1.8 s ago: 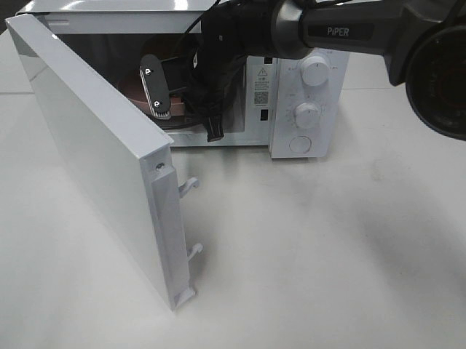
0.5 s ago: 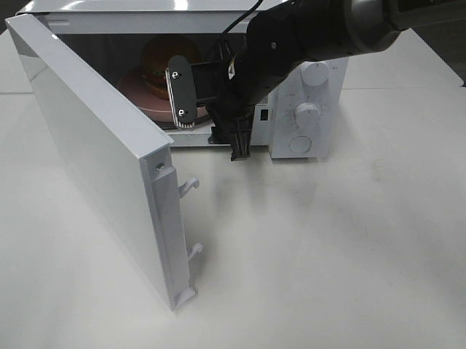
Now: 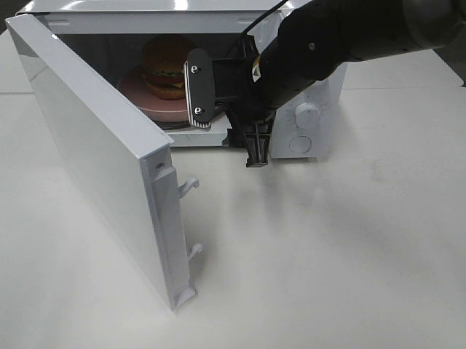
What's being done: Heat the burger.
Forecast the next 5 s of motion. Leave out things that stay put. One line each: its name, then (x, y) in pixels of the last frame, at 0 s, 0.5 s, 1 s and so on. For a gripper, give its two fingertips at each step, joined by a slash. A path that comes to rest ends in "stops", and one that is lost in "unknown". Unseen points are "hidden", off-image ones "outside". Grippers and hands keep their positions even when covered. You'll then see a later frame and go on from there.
right gripper: (225, 141)/(223, 92) (241, 144)/(245, 95) (264, 152)/(285, 108) (286, 161)/(324, 120) (337, 184)/(374, 150) (389, 207)/(423, 181) (430, 225)/(463, 205) outside outside outside outside

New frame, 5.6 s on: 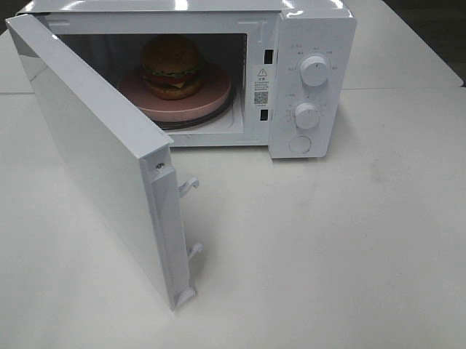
white microwave door: (100, 156) (100, 156) (100, 156) (100, 156) (100, 156) (100, 156) (100, 156) (100, 156) (100, 156) (110, 151) (133, 132)
left gripper: outside outside outside outside outside outside outside outside (28, 158)/(13, 140) (103, 169)/(84, 137) (149, 174)/(127, 137)

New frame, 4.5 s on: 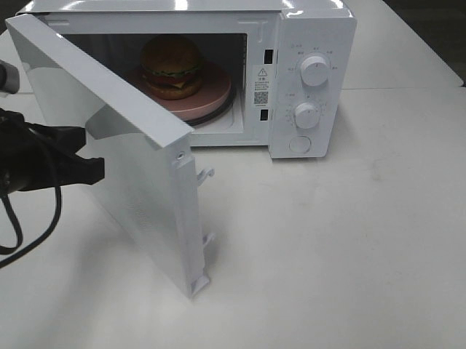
white microwave door: (110, 151) (133, 132) (143, 118) (150, 102) (151, 92) stops
left gripper: (103, 169)/(84, 137) (149, 174)/(127, 137) (176, 143)/(151, 109) (206, 117)/(177, 87) (234, 99)/(203, 73) (279, 104)/(249, 79) (291, 102)/(262, 79) (277, 111)/(248, 95) (255, 160)/(230, 150) (181, 180)/(155, 165) (54, 170)/(34, 157)

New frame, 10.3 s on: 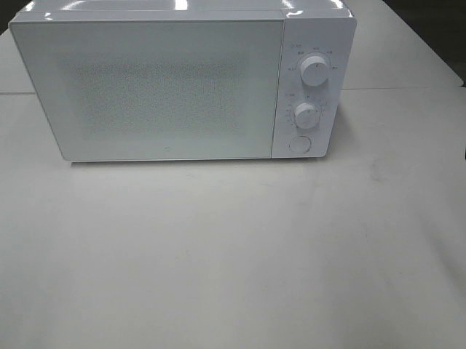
right gripper: outside (419, 142)/(456, 125) (405, 140)/(438, 136) (358, 145)/(399, 144) (311, 150)/(359, 152) (295, 139)/(345, 142) (286, 124)/(337, 127) (278, 116)/(331, 118) (276, 112)/(329, 115) (287, 111)/(323, 114) (293, 111)/(320, 114)

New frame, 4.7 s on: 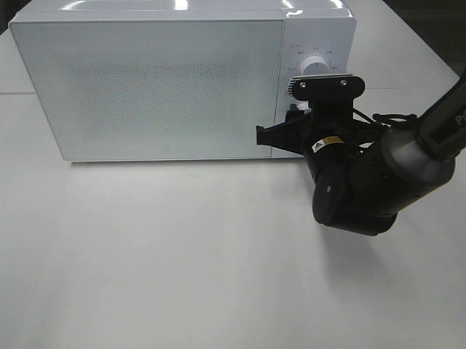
right gripper: (293, 111)/(320, 114) (293, 111)/(320, 114) (299, 104)/(315, 124) (307, 103)/(304, 129) (310, 103)/(299, 127) (307, 103)/(298, 129) (298, 104)/(298, 141) (281, 111)/(292, 156) (262, 145)/(276, 166) (277, 203)/(301, 204) (299, 204)/(330, 204)

